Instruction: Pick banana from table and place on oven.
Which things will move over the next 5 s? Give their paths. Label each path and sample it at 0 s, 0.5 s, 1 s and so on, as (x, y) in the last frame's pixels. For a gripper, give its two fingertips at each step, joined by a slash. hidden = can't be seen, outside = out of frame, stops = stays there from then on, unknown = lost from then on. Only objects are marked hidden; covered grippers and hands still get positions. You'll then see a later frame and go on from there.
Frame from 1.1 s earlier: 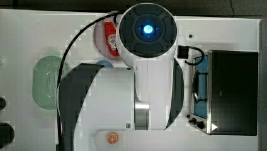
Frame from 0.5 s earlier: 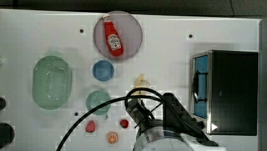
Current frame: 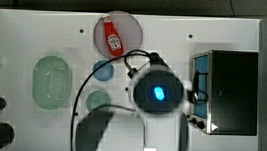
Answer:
peeled toy banana: hidden hidden hidden hidden hidden hidden hidden (156, 72) (182, 67) (213, 78) (244, 89)
gripper: (154, 102)/(137, 81) (145, 101)/(132, 87) (144, 91)/(132, 77) (143, 95)/(132, 82) (141, 99)/(134, 91) (141, 92)/(137, 87) (143, 97)/(139, 92) (150, 87)/(143, 78) (182, 87)/(177, 79) (229, 103)/(224, 96) (250, 110)/(242, 102)

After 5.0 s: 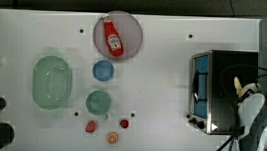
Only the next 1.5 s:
peeled toy banana: (246, 90) (234, 88) hidden (234, 88)
gripper: (251, 110)/(242, 101) (253, 107)/(234, 91) (226, 102)/(208, 84) (162, 106)/(137, 82)

